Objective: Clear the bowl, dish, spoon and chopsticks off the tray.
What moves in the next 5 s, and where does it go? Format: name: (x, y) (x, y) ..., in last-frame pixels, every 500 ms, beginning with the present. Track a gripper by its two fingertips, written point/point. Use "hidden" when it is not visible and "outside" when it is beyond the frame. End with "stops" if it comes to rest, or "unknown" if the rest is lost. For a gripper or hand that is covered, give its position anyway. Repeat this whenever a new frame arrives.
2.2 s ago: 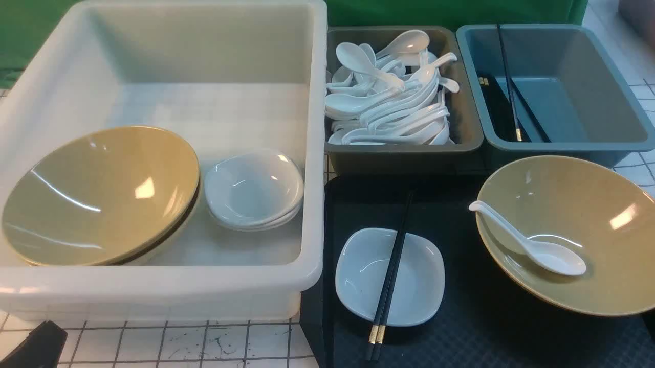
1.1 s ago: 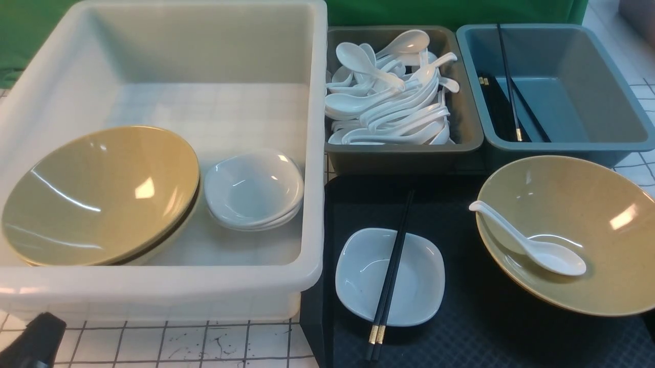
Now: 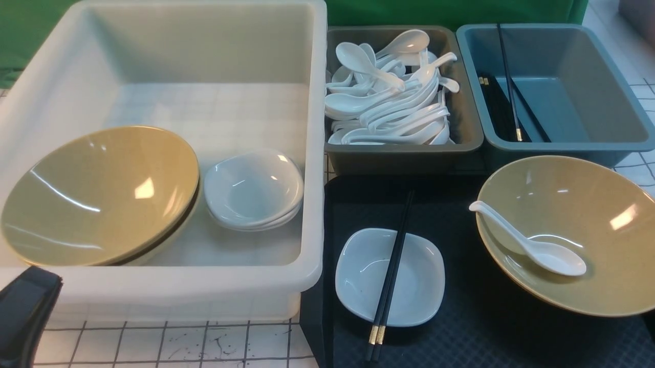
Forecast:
black chopsticks with gold bands: (391, 277) (391, 277) (391, 277) (391, 277) (391, 277) (391, 277) (389, 276) (386, 273) (407, 243) (487, 142) (507, 76)
robot's left gripper: (47, 278)/(47, 278) (132, 278)/(132, 278) (260, 235)/(261, 235) (404, 266)/(404, 266) (385, 267)/(403, 271) (384, 253)/(410, 259) (368, 265)/(400, 275) (379, 272)/(394, 276) (410, 243)/(411, 243) (490, 132)/(492, 132) (516, 43)/(517, 43)

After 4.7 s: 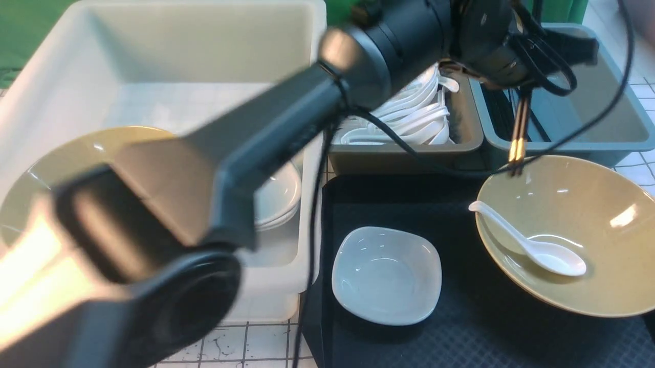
black chopsticks with gold bands: (525, 94) (494, 64) (495, 78) (497, 98) (501, 106) stops
robot's left gripper: (535, 75)/(537, 76) (505, 36)/(506, 35) (501, 45)/(502, 45) (489, 53)/(515, 48) (500, 47)/(536, 44) (504, 15)/(557, 9) outside (527, 47)/(555, 42) (544, 63)/(544, 63) (402, 288)/(402, 288) (417, 326)/(436, 345)

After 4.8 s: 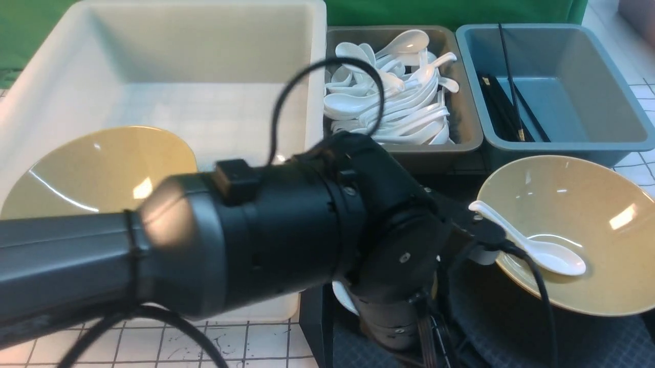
small white dish: (387, 275) (384, 270) (380, 264) (379, 262) hidden hidden (224, 139) (243, 146) (245, 149) (246, 156) (249, 167)
robot's left gripper: (419, 348)/(423, 352) (398, 296)/(433, 333) (389, 285)/(416, 313) (408, 286)/(414, 292) (444, 246)/(445, 247) (296, 123)/(297, 124) (248, 161)/(248, 163) (268, 173)/(268, 174) (267, 178)/(267, 179) (267, 180)/(268, 181) (264, 183)/(264, 184)

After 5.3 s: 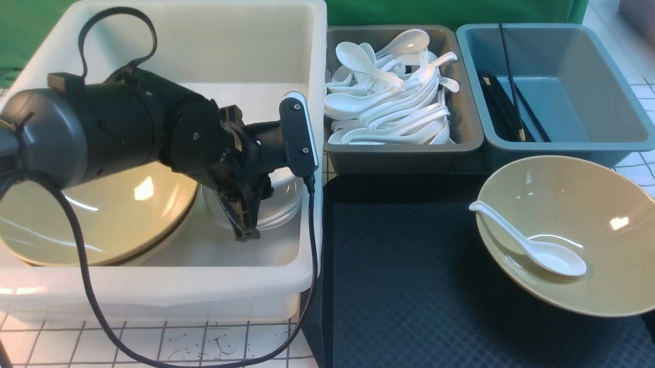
small white dish: (249, 167) (250, 170) (251, 170) (251, 170) (252, 169) (250, 168) (249, 172) (250, 181) stops
robot's left gripper: (268, 186)/(269, 188) (265, 192)/(266, 201) (259, 145)/(266, 193) (218, 142)/(220, 144) (212, 175)/(212, 175) (220, 174)/(220, 174) (198, 130)/(198, 130) (211, 136)/(211, 136) (213, 61)/(213, 61) (203, 152)/(203, 152) (151, 350)/(151, 350)
robot's right gripper: outside outside outside outside outside outside outside outside outside outside (592, 275)/(603, 253)

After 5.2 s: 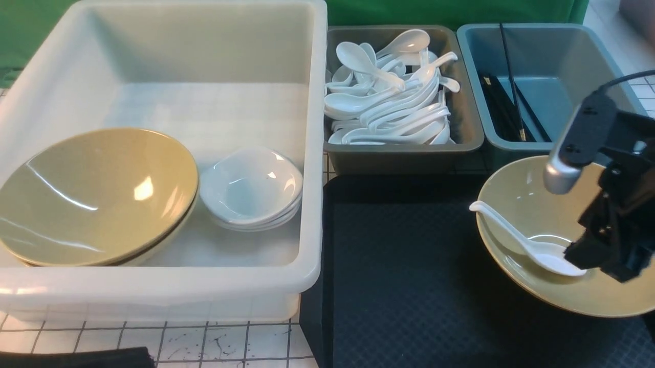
white soup spoon: (532, 243) (532, 243) (524, 233) (527, 208) (538, 173) (480, 84) (416, 53) (405, 74) (404, 97) stops
large tan bowl: (577, 235) (577, 235) (568, 231) (564, 230) stops
robot's left gripper: outside (146, 354)/(146, 354) (143, 344)/(143, 344) (143, 344)/(143, 344) (141, 339)/(141, 339) (102, 265)/(102, 265) (53, 220)/(53, 220) (50, 219)/(50, 219) (43, 218)/(43, 218) (70, 234)/(70, 234) (121, 298)/(121, 298)
robot's right gripper: (572, 259)/(584, 229) (523, 258)/(532, 221) (510, 254)/(517, 219) (509, 246)/(512, 225) (525, 217)/(531, 200) (456, 107)/(468, 92) (389, 53)/(402, 43) (380, 68)/(406, 47) (404, 23)/(429, 5) outside (615, 151)/(619, 148)

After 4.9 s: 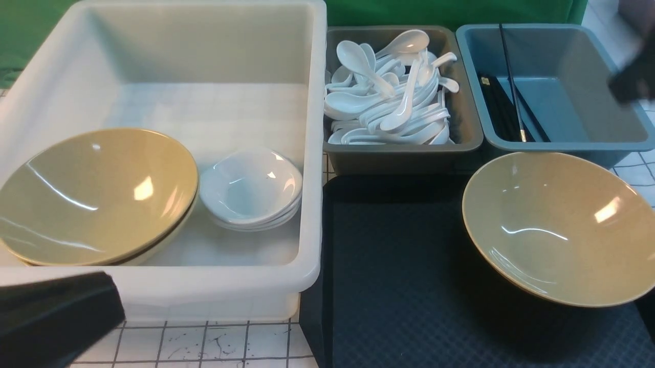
large tan bowl: (563, 229) (563, 229) (507, 194) (414, 136) (321, 78) (80, 131) (78, 155) (80, 154) (89, 180) (96, 193) (96, 192)
robot's left gripper: (114, 287)/(114, 287) (124, 301)/(124, 301) (129, 316)/(130, 316) (113, 311)/(113, 311) outside outside outside outside outside outside outside
robot's right gripper: (614, 90)/(617, 88) (548, 297)/(572, 272) (481, 301)/(504, 268) (510, 280)/(512, 277) (350, 159)/(352, 151) (118, 207)/(116, 201) (99, 224)/(98, 219) (108, 227)/(106, 221) (111, 238)/(108, 228) (116, 248)/(102, 207) (151, 241)/(142, 190)

